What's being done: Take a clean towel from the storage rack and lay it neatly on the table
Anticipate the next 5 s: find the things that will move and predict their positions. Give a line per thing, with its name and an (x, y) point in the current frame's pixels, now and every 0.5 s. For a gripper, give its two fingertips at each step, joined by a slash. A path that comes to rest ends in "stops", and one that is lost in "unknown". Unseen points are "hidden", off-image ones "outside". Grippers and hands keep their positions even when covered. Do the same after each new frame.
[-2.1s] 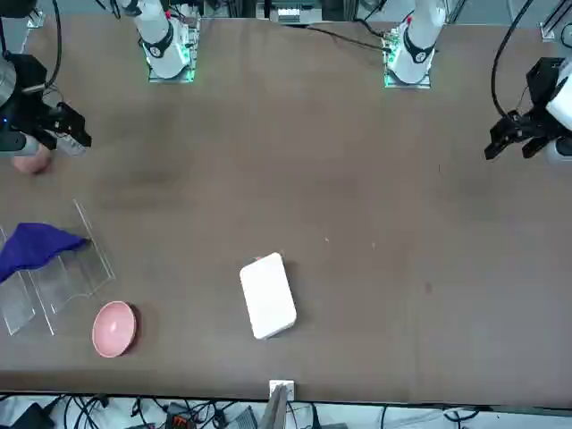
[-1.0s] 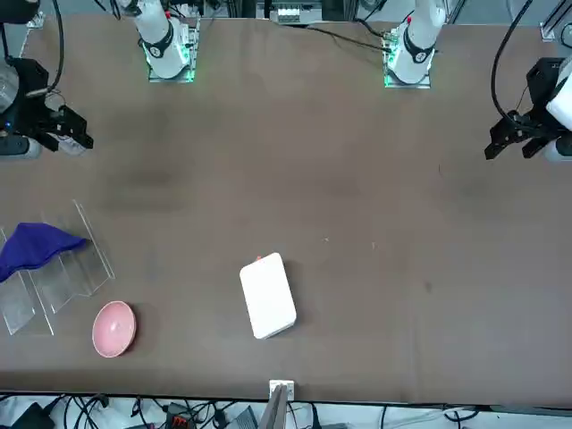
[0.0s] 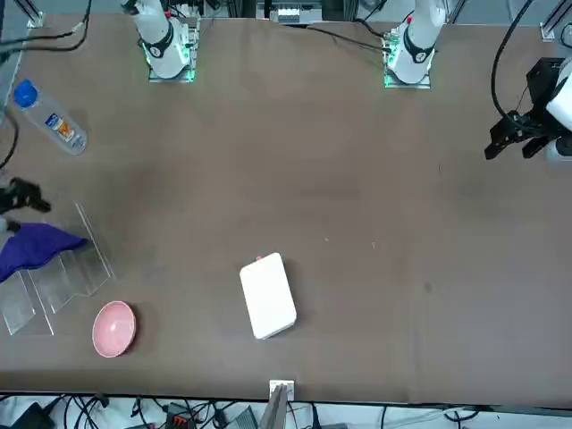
left gripper: (49, 210)/(20, 211) (26, 236)/(2, 235) outside (10, 269)/(3, 251) (14, 266)/(4, 245) (9, 270)/(1, 254) (10, 272)/(2, 260) (13, 271)/(3, 256) (14, 271)/(3, 253) (13, 272)/(2, 255) (10, 274)/(4, 267)

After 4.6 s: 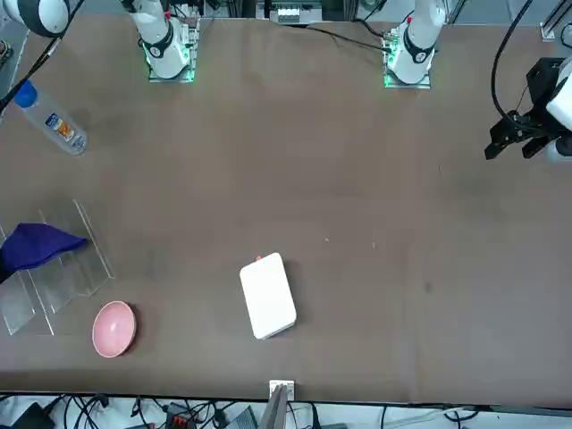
purple towel: (34, 248) (34, 248) (33, 246) (32, 245) (38, 229) (91, 206) (152, 212) (168, 210) (184, 207) (177, 212) (172, 216)
left gripper: (13, 273)/(2, 256) (9, 274)/(4, 270) outside outside outside (63, 197)/(63, 191) (128, 194)/(128, 188) (143, 195)/(143, 189) (158, 196)/(158, 191) (146, 214)/(146, 209) (140, 226)/(140, 222)

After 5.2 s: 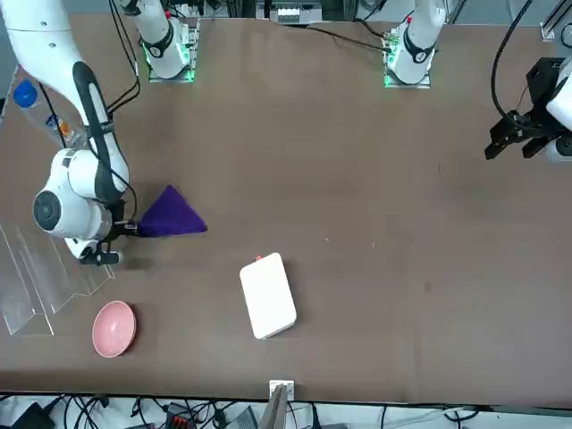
purple towel: (171, 217) (165, 219) (159, 221) stops
left gripper: (140, 231)/(140, 226) (135, 231)/(135, 226) (130, 231)/(130, 226) (134, 236)/(130, 224) (131, 236)/(129, 225) (127, 232)/(125, 224) (125, 230)/(124, 224) (123, 230)/(122, 225) (123, 231)/(122, 226) (128, 225)/(127, 221) (146, 212)/(145, 208)

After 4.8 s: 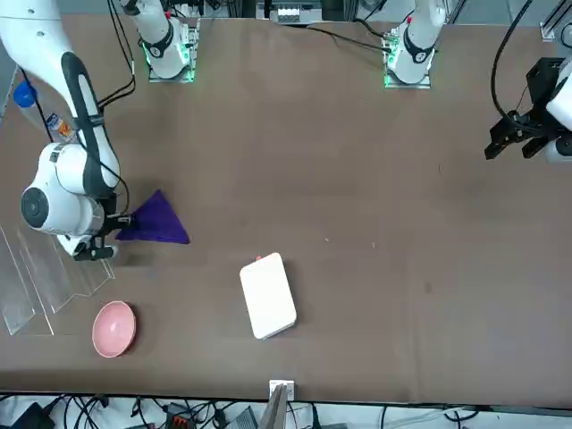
purple towel: (156, 223) (158, 222) (162, 219) (172, 211) (178, 206) stops
left gripper: (133, 222)/(132, 217) (160, 203)/(158, 198) (187, 184)/(185, 179) (214, 167)/(212, 162) (219, 166)/(216, 158) (204, 181)/(198, 171) (192, 210)/(185, 201) (188, 238)/(181, 229) (199, 248)/(193, 243) (200, 250)/(196, 247) (199, 251)/(195, 248)

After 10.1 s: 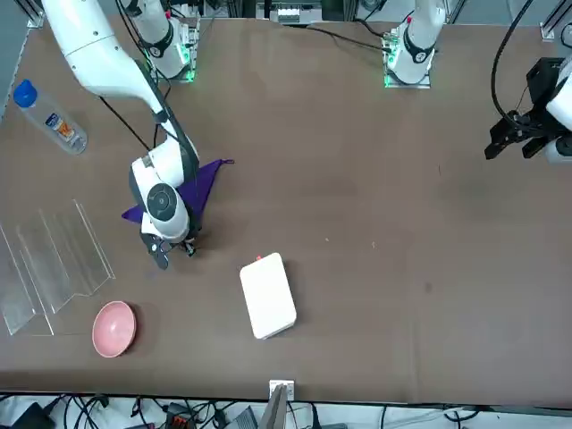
purple towel: (179, 206) (179, 206) (179, 206) (178, 205) (177, 202) (173, 195) (170, 189) stops
left gripper: (195, 252)/(190, 256) (194, 252)/(190, 256) (192, 245)/(188, 248) (186, 225)/(183, 227) (175, 195)/(171, 198) (162, 167)/(159, 170) (158, 153)/(154, 158) (158, 147)/(154, 157) (155, 157)/(149, 165) (148, 177)/(143, 185) (136, 192)/(130, 201)

